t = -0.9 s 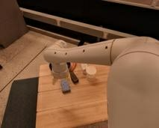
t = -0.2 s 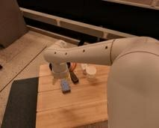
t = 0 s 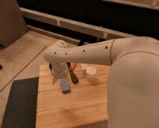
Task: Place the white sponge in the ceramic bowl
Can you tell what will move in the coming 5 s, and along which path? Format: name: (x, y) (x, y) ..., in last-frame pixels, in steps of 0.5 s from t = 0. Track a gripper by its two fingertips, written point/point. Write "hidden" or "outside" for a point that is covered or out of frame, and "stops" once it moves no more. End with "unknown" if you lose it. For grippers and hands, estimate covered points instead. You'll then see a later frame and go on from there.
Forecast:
robot's right gripper: (56, 84)/(71, 83) (56, 84)/(71, 83) (56, 84)/(71, 83) (56, 81)/(71, 79) (54, 79)/(69, 77) (54, 79)/(68, 77) (53, 80)/(68, 78) (56, 85)/(69, 82) (58, 88)/(70, 85) (59, 89)/(71, 86) (62, 87)/(67, 85)

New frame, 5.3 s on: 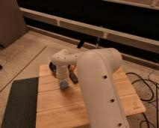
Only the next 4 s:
blue-grey sponge: (64, 83) (60, 74) (61, 67) (61, 64) (60, 61) (60, 60) (60, 63) (61, 65) (63, 64)
robot's right gripper: (63, 83)/(64, 83) (61, 73)/(62, 73) (62, 68)/(63, 68) (62, 68)/(63, 67) (63, 59)/(64, 59) (60, 62)/(61, 62) (61, 64)/(62, 64) (58, 66)/(67, 64) (58, 65)/(70, 63)

